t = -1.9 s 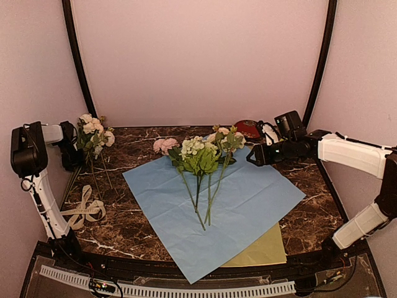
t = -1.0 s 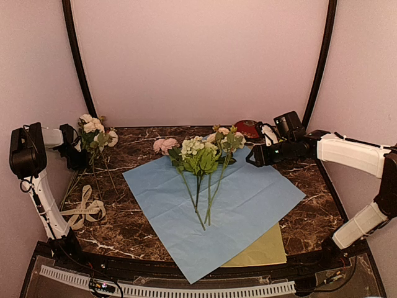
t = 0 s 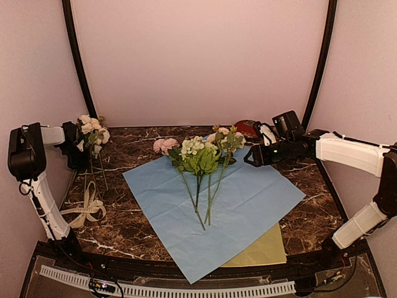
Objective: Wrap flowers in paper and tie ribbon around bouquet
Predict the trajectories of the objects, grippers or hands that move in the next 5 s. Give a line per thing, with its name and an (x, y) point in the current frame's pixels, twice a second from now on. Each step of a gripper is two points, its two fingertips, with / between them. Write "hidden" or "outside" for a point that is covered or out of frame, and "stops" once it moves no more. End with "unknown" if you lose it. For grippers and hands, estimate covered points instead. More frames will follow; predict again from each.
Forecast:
pale pink rose stem: (94, 151) (89, 121) (128, 132) (168, 143) (207, 143) (225, 154) (236, 170) (249, 182) (246, 179) (243, 176) (240, 173)
robot's left gripper: (87, 168)/(88, 168) (84, 142)/(84, 142) (108, 122)/(108, 121) (177, 168)/(178, 168) (213, 162)/(214, 162) (217, 180)/(218, 180) (215, 180)/(220, 180) (211, 178)/(220, 179) (177, 184)/(186, 185) (176, 187)/(184, 189) (181, 184)/(188, 186)
robot's right gripper: (244, 160)/(255, 158) (244, 160)/(255, 159) (242, 160)/(253, 159) (234, 171)/(245, 169) (239, 183)/(251, 181) (239, 184)/(251, 182) (239, 185)/(251, 183) (238, 193)/(251, 190) (237, 193)/(250, 191) (228, 186)/(241, 185) (221, 180)/(234, 178)

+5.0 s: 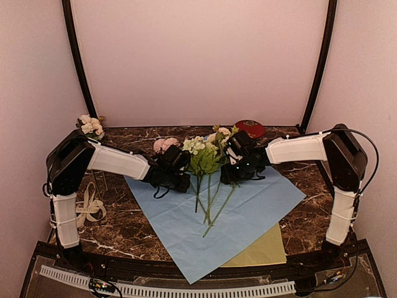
robot's left gripper: (181, 184)/(189, 185) (174, 171)/(183, 173) (161, 169)/(170, 173) (184, 234)/(181, 251) (183, 262)/(172, 277) (185, 261)/(177, 273) (186, 263)/(181, 272) (185, 249)/(183, 254) (185, 252)/(185, 252) (188, 245)/(188, 245) (189, 233)/(189, 233)
robot's right gripper: (221, 180)/(234, 178) (228, 169)/(241, 167) (242, 177)/(256, 172) (225, 213)/(236, 204) (219, 235)/(229, 224) (216, 238)/(227, 228) (214, 241)/(225, 231) (214, 240)/(224, 231) (214, 239)/(224, 230) (218, 233)/(227, 226) (219, 229)/(228, 224)

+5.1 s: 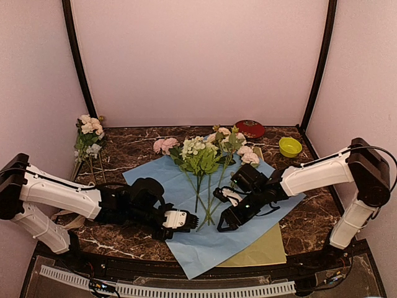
blue wrapping paper: (210, 203) (210, 203) (210, 203) (210, 203) (210, 200) (211, 196) (212, 193) stops
robot's left gripper: (189, 231)/(189, 231) (182, 224)/(177, 241) (175, 235)/(165, 251) (176, 236)/(172, 244) (179, 239)/(179, 239) (180, 236)/(180, 236) (180, 230)/(180, 230) (180, 229)/(180, 229) (180, 224)/(178, 232) (178, 224)/(176, 233) (171, 230)/(171, 232)
robot's right gripper: (219, 229)/(228, 224) (224, 223)/(233, 217) (223, 225)/(232, 219) (223, 227)/(232, 221) (223, 228)/(233, 222) (222, 222)/(229, 215) (224, 233)/(232, 218) (223, 240)/(233, 222) (228, 224)/(228, 224) (231, 218)/(231, 218) (236, 220)/(236, 220)

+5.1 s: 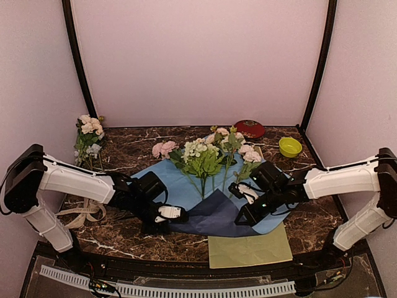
robot's left gripper: (169, 229)/(168, 233) (181, 209)/(183, 224) (190, 217)/(190, 218) (191, 217)/(191, 217) (192, 211)/(192, 211) (191, 209)/(192, 212) (192, 200)/(196, 210) (208, 219)/(209, 226) (191, 222)/(193, 229) (177, 225)/(180, 227) (159, 227)/(161, 228)
robot's right gripper: (236, 222)/(236, 222) (234, 219)/(234, 219) (234, 218)/(235, 218) (234, 218)/(240, 216) (244, 221)/(245, 221) stops

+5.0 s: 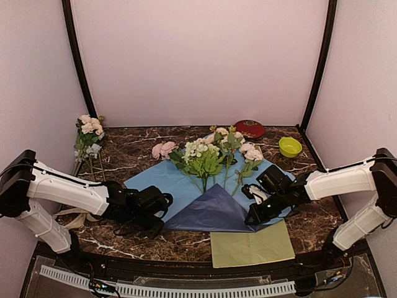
robot's left gripper: (157, 227)/(159, 228) (178, 213)/(181, 216) (181, 223)/(183, 226) (180, 225)/(182, 227) (180, 224)/(181, 226) (180, 225)/(181, 226) (179, 225)/(181, 226) (179, 225)/(181, 226) (171, 220)/(178, 226) (147, 226)/(159, 223) (158, 229)/(170, 221)
robot's right gripper: (246, 222)/(246, 222) (248, 223)/(248, 223) (252, 217)/(260, 215) (213, 213)/(216, 212) (212, 231)/(213, 231) (248, 228)/(249, 228) (271, 227)/(271, 227) (213, 211)/(213, 211) (207, 230)/(207, 230) stops

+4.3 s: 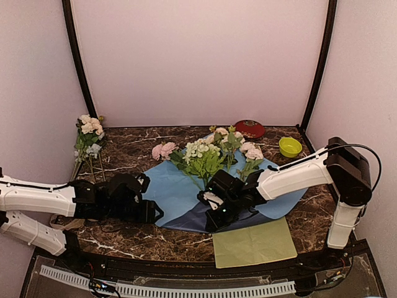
robot's left gripper: (152, 215)/(163, 214) (157, 228)/(170, 221) (163, 229)/(174, 219) (166, 225)/(172, 217) (165, 219)/(165, 218) (174, 205)/(174, 205) (171, 208)/(171, 208) (159, 211)/(168, 206) (150, 218)/(159, 210) (166, 223)/(175, 211) (164, 228)/(174, 215)
robot's right gripper: (207, 230)/(207, 230) (208, 229)/(208, 229) (207, 228)/(207, 228) (207, 229)/(207, 229) (207, 229)/(207, 229) (206, 227)/(206, 227) (194, 218)/(194, 218) stops

